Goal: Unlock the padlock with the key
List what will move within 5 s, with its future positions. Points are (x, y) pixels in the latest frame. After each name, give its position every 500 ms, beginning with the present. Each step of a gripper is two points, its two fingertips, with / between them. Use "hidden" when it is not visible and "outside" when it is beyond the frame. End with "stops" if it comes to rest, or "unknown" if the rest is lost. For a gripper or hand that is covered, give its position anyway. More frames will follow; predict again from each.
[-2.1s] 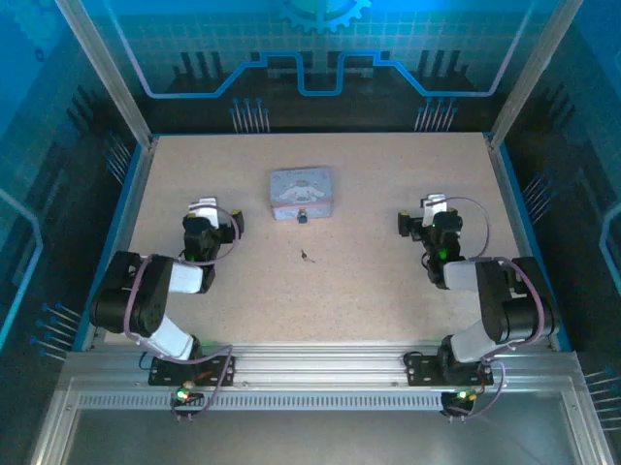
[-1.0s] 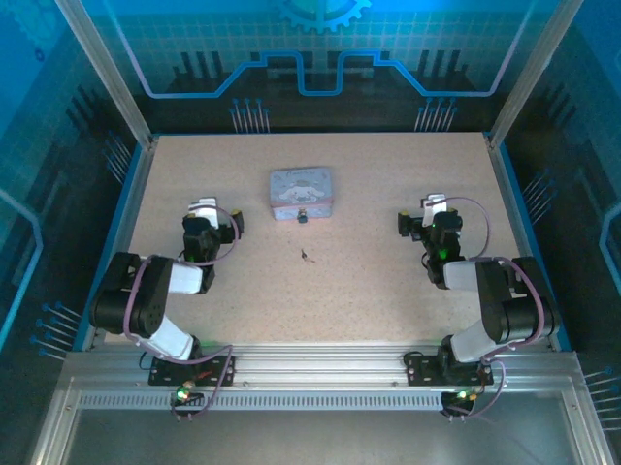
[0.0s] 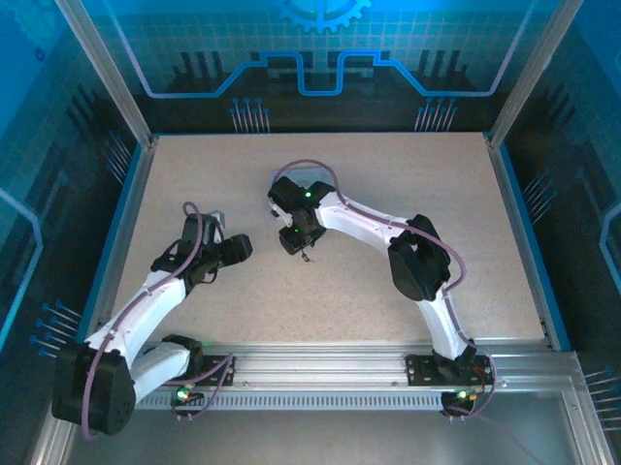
robot's left gripper: (224, 251)/(246, 245) (226, 254)/(247, 249) (226, 254)/(247, 248) (226, 254)/(247, 248) (226, 254)/(248, 248) (226, 254)/(248, 248) (227, 254)/(248, 248) (230, 254)/(251, 249) (252, 248)/(263, 243) (273, 235)/(278, 231) (277, 232)/(280, 229)
robot's right gripper: (293, 248)/(304, 240) (296, 255)/(302, 250) (301, 258)/(307, 253) (302, 260)/(311, 254) (303, 262)/(310, 257) (305, 263)/(311, 259) (312, 262)/(312, 261) (307, 252)/(308, 251) (299, 245)/(300, 245) (291, 239)/(291, 239) (289, 240)/(290, 240)

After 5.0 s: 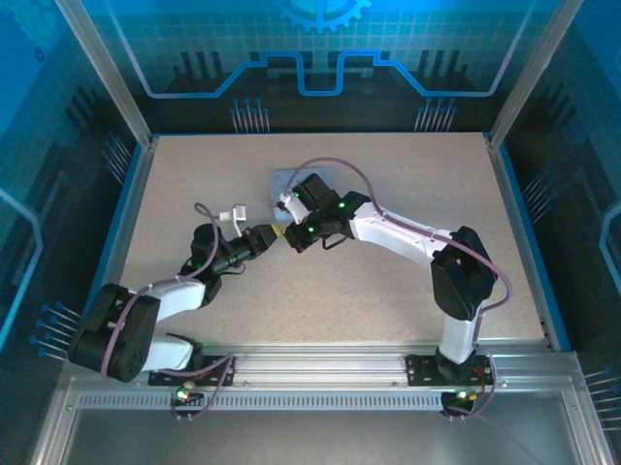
small metal keys on ring: hidden hidden hidden (302, 246) (299, 245) (295, 244) (292, 240) (293, 233) (293, 232) (296, 237) (300, 243)
robot's left gripper: (277, 232)/(280, 229) (281, 227)/(282, 226) (285, 222)/(285, 222) (292, 227)/(292, 227) (300, 231)/(300, 231) (301, 230)/(302, 233) (290, 215)/(292, 220) (293, 217)/(293, 218) (293, 220)/(293, 220) (301, 226)/(301, 226) (305, 236)/(305, 236)
robot's right gripper: (290, 240)/(290, 240) (289, 239)/(289, 239) (293, 244)/(305, 234) (310, 239)/(313, 234) (301, 245)/(302, 241) (298, 245)/(298, 245) (296, 237)/(296, 237) (295, 229)/(295, 229) (295, 232)/(296, 230) (315, 239)/(317, 231) (303, 250)/(304, 246)

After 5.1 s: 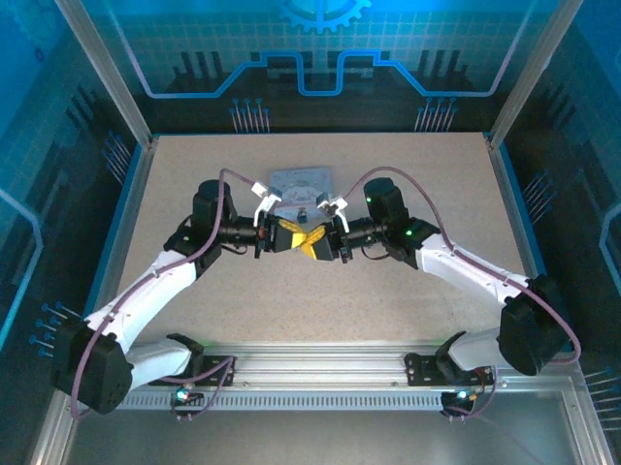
robot's right gripper: (303, 249)/(303, 246) (301, 247)/(301, 247) (303, 240)/(303, 240) (304, 238)/(304, 238) (304, 239)/(304, 238) (312, 236)/(316, 226) (311, 237)/(312, 233) (306, 235)/(306, 235) (306, 229)/(306, 229) stops

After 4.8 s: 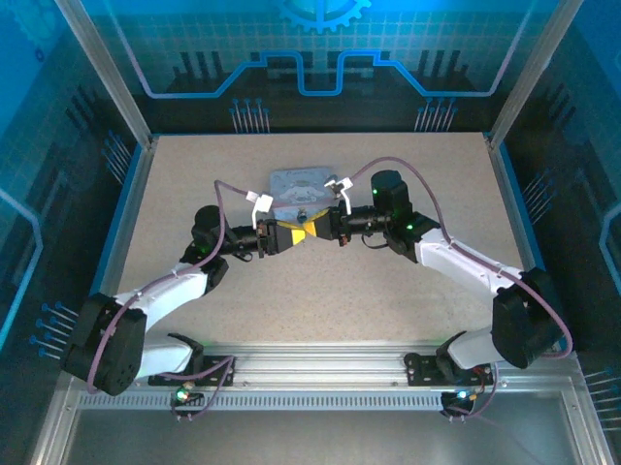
small metal keys on ring: (304, 235) (304, 235) (296, 238) (266, 251) (262, 252) (262, 252) (263, 253) (266, 253) (273, 251) (281, 248) (287, 241)
small blue padlock: (303, 217) (303, 217) (303, 217) hidden hidden hidden hidden hidden hidden (300, 216) (297, 235)
light blue tin box: (301, 194) (301, 194) (301, 194) (301, 194) (301, 194) (301, 193) (300, 190) (300, 190) (300, 196) (300, 202) (298, 207)
robot's left gripper: (304, 232)/(304, 234) (304, 233)/(304, 234) (293, 236)/(293, 236) (262, 252)/(262, 252) (259, 253)/(259, 253) (259, 254)/(259, 254) (260, 255)/(260, 255) (261, 255)/(261, 255) (267, 256)/(267, 256) (277, 251)/(277, 251) (284, 243)/(284, 243)
robot's right gripper: (305, 226)/(305, 226) (305, 226)/(305, 226) (305, 224)/(316, 217) (294, 240)/(313, 236) (289, 227)/(307, 224) (298, 223)/(312, 221) (294, 217)/(304, 216) (297, 215)/(302, 215) (301, 222)/(304, 222) (303, 221)/(306, 222) (299, 215)/(300, 216)

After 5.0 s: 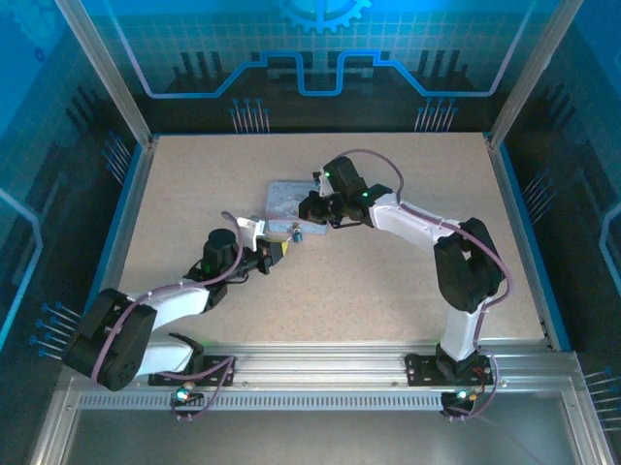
small metal keys on ring: (288, 241) (275, 241) (271, 247) (272, 248) (272, 249) (273, 250) (281, 250) (289, 249) (293, 239) (292, 231) (294, 231)
small blue padlock: (297, 235) hidden hidden hidden hidden hidden hidden hidden hidden (299, 223) (299, 223)
robot's left gripper: (285, 244)/(285, 244) (271, 242)/(271, 242) (267, 251)/(267, 251) (267, 252)/(267, 252) (268, 253)/(268, 253) (269, 255)/(269, 255) (278, 258)/(278, 258) (285, 250)/(285, 250) (291, 245)/(291, 245) (289, 235)/(289, 235) (291, 235)/(291, 235)
robot's right gripper: (299, 216)/(299, 216) (283, 233)/(298, 231) (285, 235)/(301, 232) (288, 231)/(303, 230) (291, 225)/(300, 225) stops

